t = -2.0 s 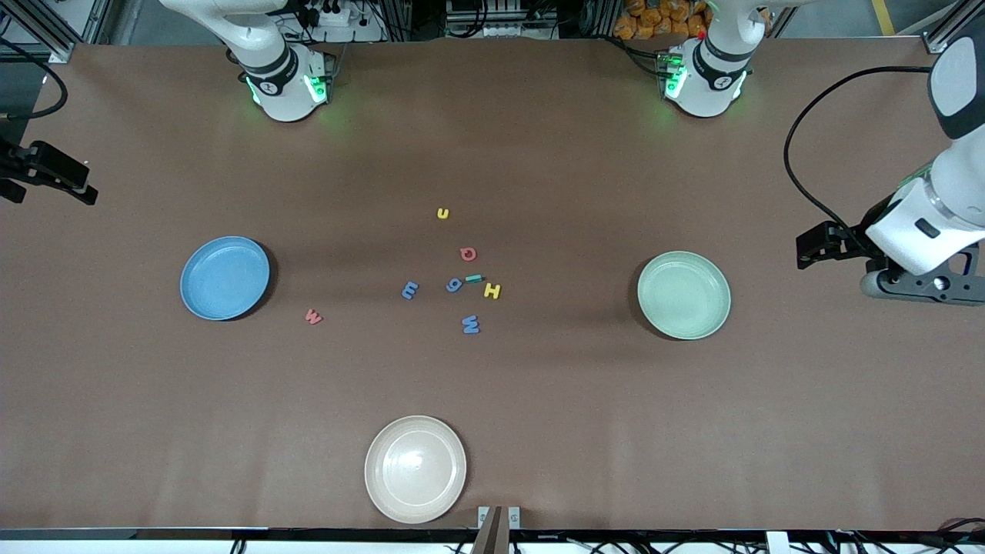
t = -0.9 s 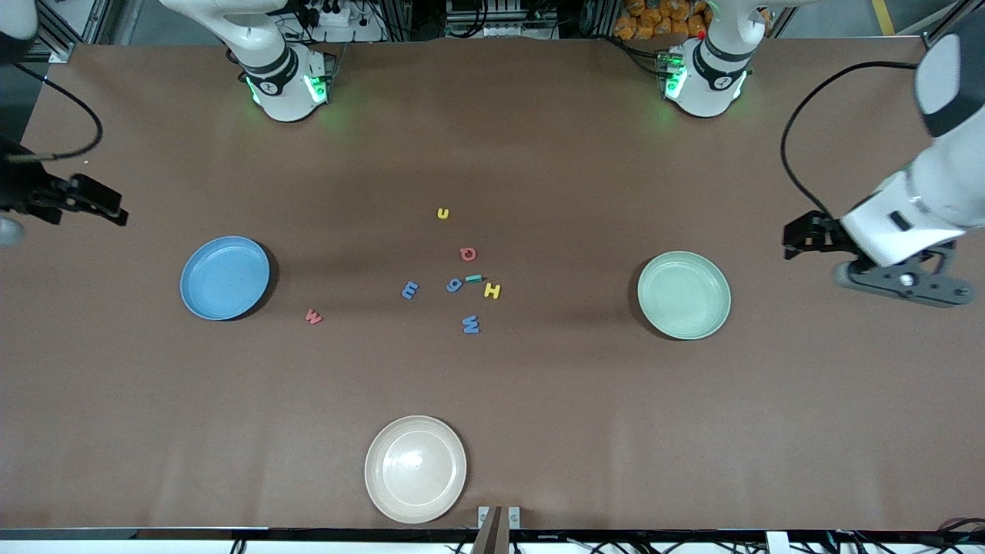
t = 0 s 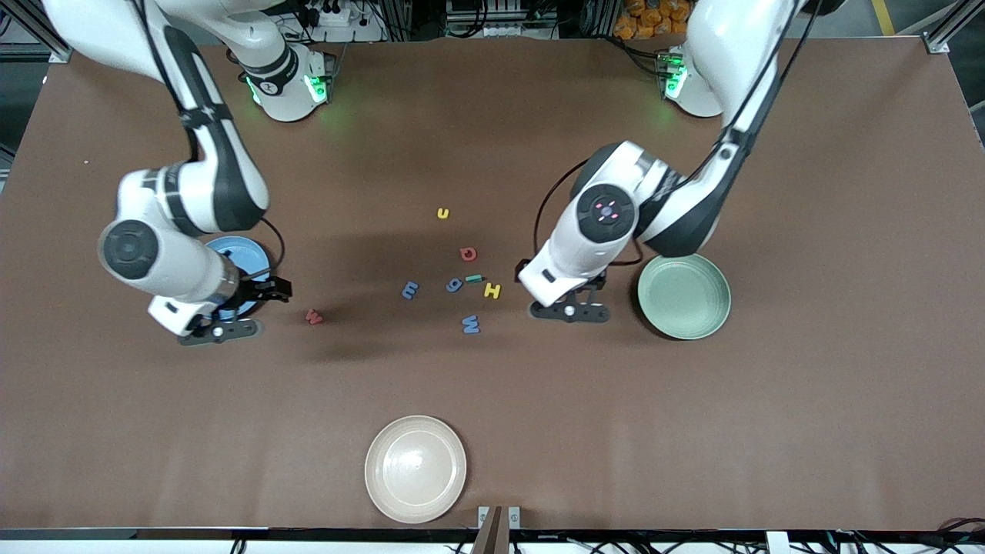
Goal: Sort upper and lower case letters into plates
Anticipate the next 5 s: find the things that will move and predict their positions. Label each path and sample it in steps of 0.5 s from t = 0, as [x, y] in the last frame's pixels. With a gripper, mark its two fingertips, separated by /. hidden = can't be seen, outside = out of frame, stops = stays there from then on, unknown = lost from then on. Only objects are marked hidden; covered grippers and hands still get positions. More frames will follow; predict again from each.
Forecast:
red letter w: [314, 317] [314, 317] [314, 317] hidden hidden hidden hidden hidden [219, 300] hidden hidden
robot's left gripper: [530, 284]/[576, 287] [489, 291]/[530, 298] [478, 291]/[517, 297] [478, 291]/[514, 297] [477, 289]/[503, 294] [480, 290]/[497, 293] [482, 291]/[496, 294] [518, 307]/[532, 311] [614, 314]/[628, 320] [685, 290]/[700, 298] [665, 278]/[696, 294]
robot's right gripper: [238, 305]/[283, 298] [266, 318]/[306, 300] [276, 328]/[311, 303] [289, 333]/[321, 307] [293, 333]/[324, 307] [304, 330]/[316, 320] [297, 328]/[307, 321] [238, 313]/[248, 306] [198, 296]/[213, 286] [198, 304]/[235, 278] [243, 304]/[284, 286]

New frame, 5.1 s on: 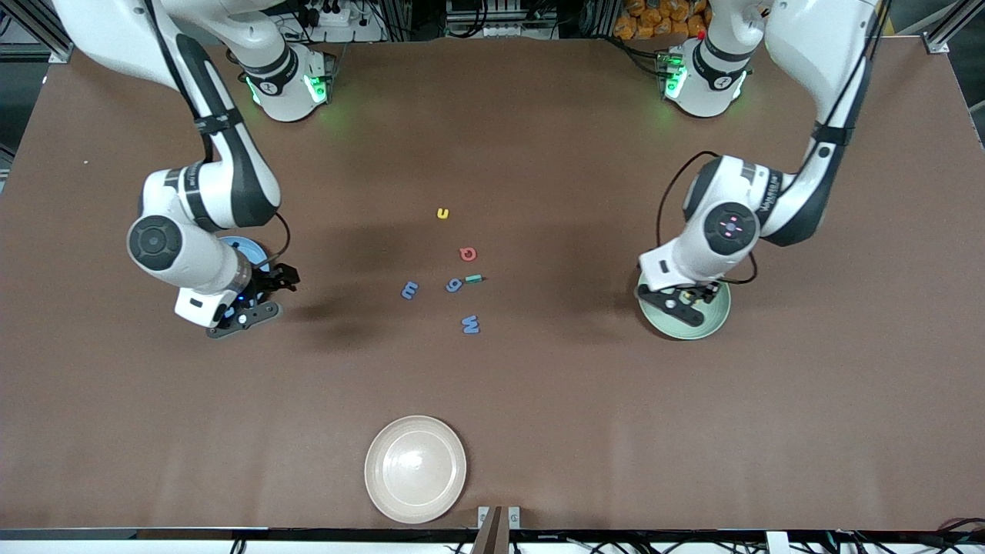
teal letter E: [474, 279] [474, 279] hidden [474, 279] [474, 279] hidden hidden hidden hidden hidden [670, 274]
robot's left gripper: [650, 277]/[687, 295] [546, 272]/[579, 299] [472, 269]/[495, 300] [464, 261]/[484, 292] [466, 269]/[481, 294] [466, 276]/[475, 291] [484, 280]/[486, 283] [600, 301]/[604, 304] [713, 296]/[717, 298] [699, 282]/[702, 284] [671, 276]/[696, 285]
robot's right gripper: [251, 304]/[292, 288] [291, 298]/[333, 292] [309, 291]/[350, 285] [307, 263]/[348, 258] [302, 253]/[344, 248] [303, 253]/[344, 248] [305, 252]/[346, 247] [332, 253]/[373, 256] [385, 275]/[422, 291] [421, 273]/[453, 295] [438, 272]/[469, 294]

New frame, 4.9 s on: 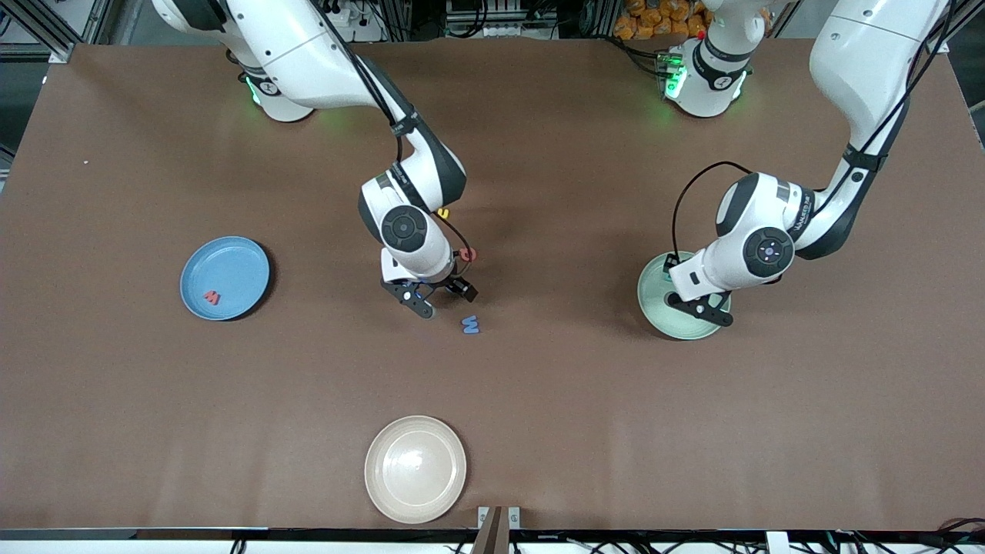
robot's left gripper: [673, 275]/[692, 282] [645, 283]/[685, 299] [581, 299]/[620, 317] [557, 305]/[594, 323] [533, 308]/[570, 329] [498, 317]/[537, 337] [482, 314]/[520, 332] [503, 320]/[532, 350] [488, 303]/[507, 338] [452, 290]/[467, 325] [452, 298]/[468, 333]
robot's right gripper: [436, 271]/[466, 293] [440, 274]/[470, 296] [442, 275]/[469, 295] [453, 282]/[462, 288] [391, 295]/[402, 301] [272, 294]/[284, 298] [220, 279]/[233, 281] [215, 282]/[254, 281] [292, 275]/[333, 277] [332, 261]/[372, 263] [302, 274]/[342, 277]

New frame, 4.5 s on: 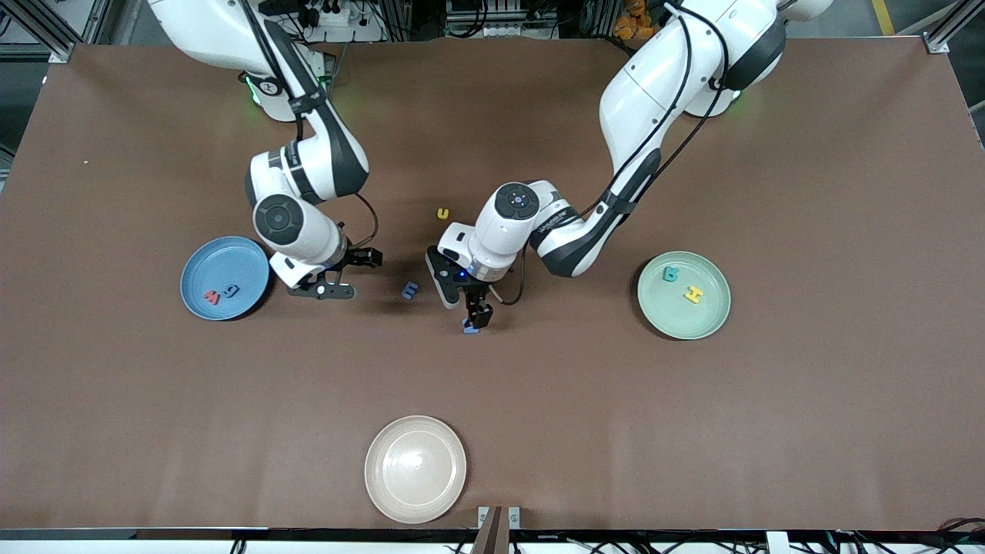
robot's left gripper: [452, 290]/[467, 325] [452, 298]/[468, 333] [458, 302]/[474, 336] [467, 309]/[482, 341] [469, 312]/[483, 340] [467, 312]/[479, 337] [460, 310]/[471, 333] [461, 313]/[470, 334] [461, 317]/[468, 332] [463, 322]/[470, 337] [476, 326]/[484, 341]
robot's right gripper: [332, 261]/[372, 263] [302, 274]/[342, 277] [302, 276]/[342, 279] [302, 277]/[342, 279] [298, 278]/[338, 281] [298, 279]/[338, 282] [298, 280]/[339, 283] [298, 279]/[339, 283] [301, 280]/[341, 283] [307, 279]/[347, 284] [347, 281]/[386, 287]

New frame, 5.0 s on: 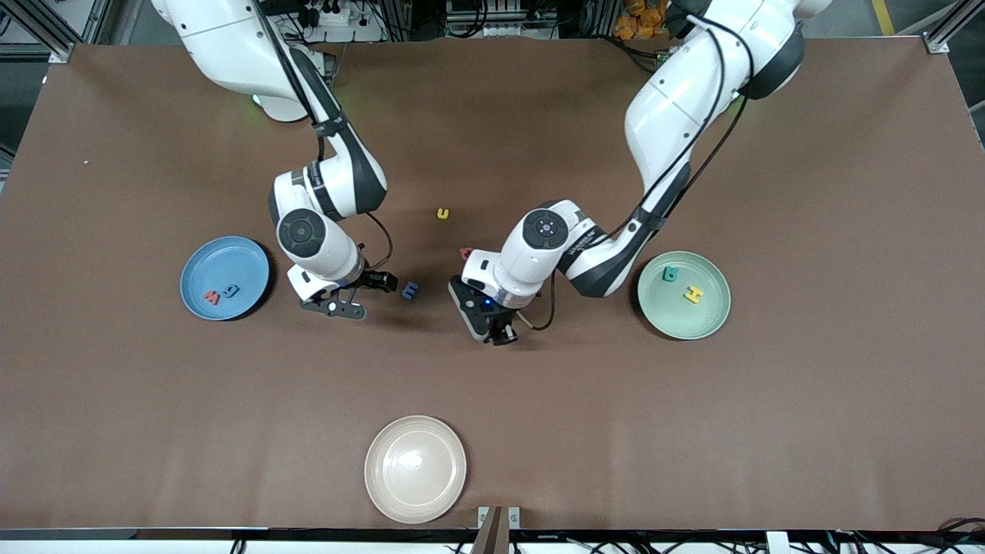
blue lowercase m: [409, 289] hidden hidden hidden hidden hidden hidden [237, 300] stops
robot's left gripper: [477, 326]/[485, 341] [545, 312]/[555, 328] [644, 278]/[654, 294] [674, 271]/[686, 288] [682, 269]/[707, 306] [696, 260]/[726, 298] [670, 255]/[703, 291] [621, 242]/[659, 272] [602, 241]/[641, 268] stops
robot's right gripper: [348, 281]/[386, 288] [372, 284]/[408, 296] [391, 286]/[426, 299] [405, 293]/[422, 300] [398, 296]/[409, 300] [284, 304]/[295, 306] [216, 291]/[234, 290] [252, 284]/[293, 282] [343, 256]/[383, 257] [391, 227]/[431, 228] [416, 211]/[454, 212]

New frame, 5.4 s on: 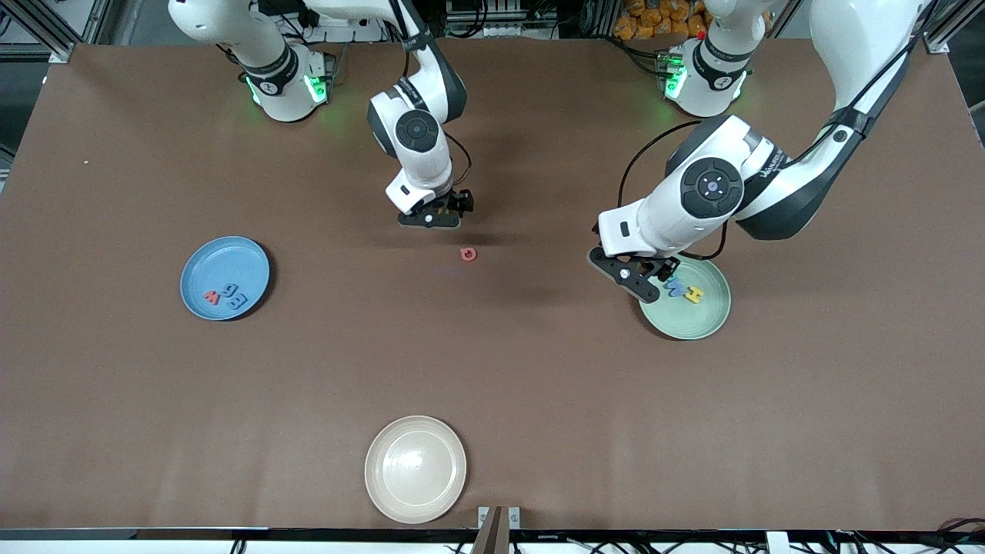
robot's left gripper: [603, 243]/[642, 271] [603, 244]/[642, 271] [603, 244]/[642, 271] [603, 244]/[642, 271] [603, 245]/[642, 272] [603, 245]/[642, 272] [573, 245]/[612, 272] [493, 249]/[524, 279] [456, 246]/[483, 275] [456, 247]/[483, 275] [459, 233]/[482, 262]
robot's right gripper: [423, 211]/[461, 213] [427, 210]/[464, 213] [429, 209]/[465, 211] [445, 214]/[457, 215] [441, 221]/[451, 221] [386, 264]/[397, 265] [295, 281]/[307, 282] [203, 273]/[214, 273] [189, 278]/[218, 277] [212, 293]/[251, 292] [200, 308]/[241, 307]

